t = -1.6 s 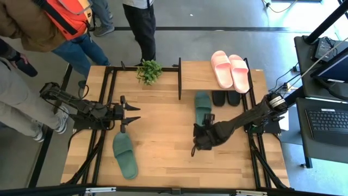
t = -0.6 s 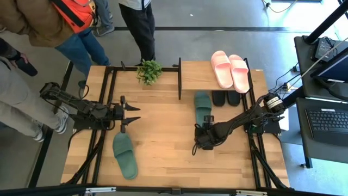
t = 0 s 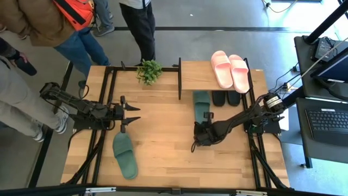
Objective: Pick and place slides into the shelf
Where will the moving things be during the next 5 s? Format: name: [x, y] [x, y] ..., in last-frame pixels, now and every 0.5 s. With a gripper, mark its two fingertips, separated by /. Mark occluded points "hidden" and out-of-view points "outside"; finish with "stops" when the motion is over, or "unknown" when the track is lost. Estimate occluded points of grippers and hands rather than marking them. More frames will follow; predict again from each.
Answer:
green slide sandal: [202, 107] [204, 98] [204, 93] stops
robot's right gripper: [201, 126]/[201, 125] [203, 115]/[203, 114] [204, 107]/[204, 106] [206, 107]/[206, 106] [208, 108]/[208, 107] [207, 110]/[208, 107] [207, 111]/[209, 107] [201, 113]/[202, 108] [191, 128]/[192, 123] [196, 131]/[197, 126] [201, 128]/[202, 123]

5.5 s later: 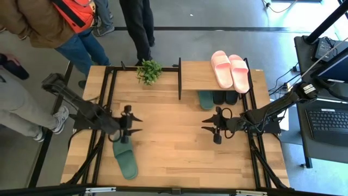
green slide sandal: [125, 155] [125, 155] [125, 155] [125, 155] [125, 155] [126, 155] [124, 152] [123, 150] [131, 145] [147, 137] [168, 131]
robot's left gripper: [143, 122]/[142, 129] [136, 137]/[136, 145] [126, 141]/[128, 148] [124, 147]/[125, 153] [123, 147]/[125, 153] [124, 144]/[126, 150] [121, 141]/[123, 146] [122, 143]/[122, 144] [130, 139]/[130, 139] [147, 131]/[147, 131] [170, 123]/[170, 123]
robot's right gripper: [201, 127]/[202, 122] [201, 127]/[202, 122] [201, 127]/[202, 122] [202, 127]/[202, 122] [202, 127]/[202, 122] [202, 127]/[202, 122] [202, 127]/[202, 122] [202, 127]/[202, 122] [202, 127]/[202, 122] [204, 124]/[205, 120] [213, 124]/[214, 119]

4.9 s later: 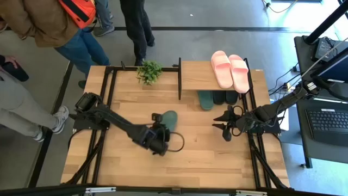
green slide sandal: [165, 133] [181, 124] [180, 126] stops
robot's left gripper: [165, 125]/[165, 125] [181, 116]/[181, 116] [182, 118]/[182, 118] [182, 122]/[182, 122] [183, 122]/[183, 124] [183, 122]/[182, 127] [180, 123]/[180, 130] [160, 115]/[161, 122] [143, 114]/[144, 121] [139, 111]/[139, 117] [137, 112]/[138, 118]
robot's right gripper: [212, 125]/[213, 120] [215, 121]/[216, 117] [215, 121]/[216, 117] [215, 121]/[216, 117] [215, 121]/[216, 117] [215, 122]/[216, 117] [215, 122]/[216, 117] [215, 122]/[216, 117] [213, 122]/[214, 118] [207, 124]/[209, 117] [200, 129]/[202, 119]

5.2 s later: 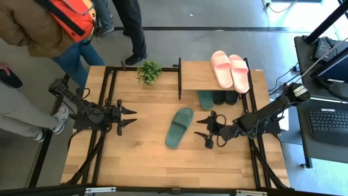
green slide sandal: [179, 127] [179, 127] [179, 127] [182, 127] [184, 127] [187, 125] [190, 123] [191, 120] [191, 115] [190, 111] [190, 110]
robot's right gripper: [195, 132]/[197, 122] [183, 131]/[185, 122] [181, 128]/[183, 120] [183, 123]/[184, 121] [186, 120]/[186, 120] [192, 118]/[192, 118] [196, 114]/[196, 114] [194, 110]/[194, 110] [192, 106]/[192, 105] [192, 103]/[192, 102] [191, 102]/[191, 101]

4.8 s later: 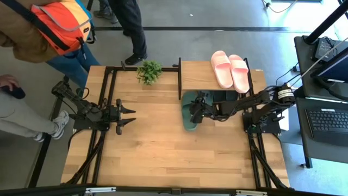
green slide sandal: [190, 110] [189, 109] [189, 109] [189, 109] [189, 109] [189, 109] [189, 109] [189, 109] [189, 107] [189, 101] [188, 96]
robot's right gripper: [191, 102]/[191, 102] [191, 103]/[191, 102] [191, 104]/[192, 100] [189, 109]/[191, 102] [189, 121]/[189, 114] [190, 132]/[190, 125] [189, 132]/[189, 127] [189, 131]/[189, 126] [189, 129]/[189, 128] [188, 120]/[188, 120] [189, 112]/[189, 111]

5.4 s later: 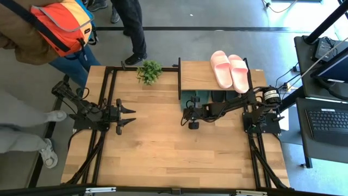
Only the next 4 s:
robot's right gripper: [187, 111]/[187, 110] [188, 106]/[188, 105] [188, 105]/[188, 104] [188, 107]/[189, 103] [189, 112]/[190, 106] [195, 117]/[197, 111] [206, 117]/[207, 111] [212, 117]/[213, 111] [215, 118]/[216, 112]

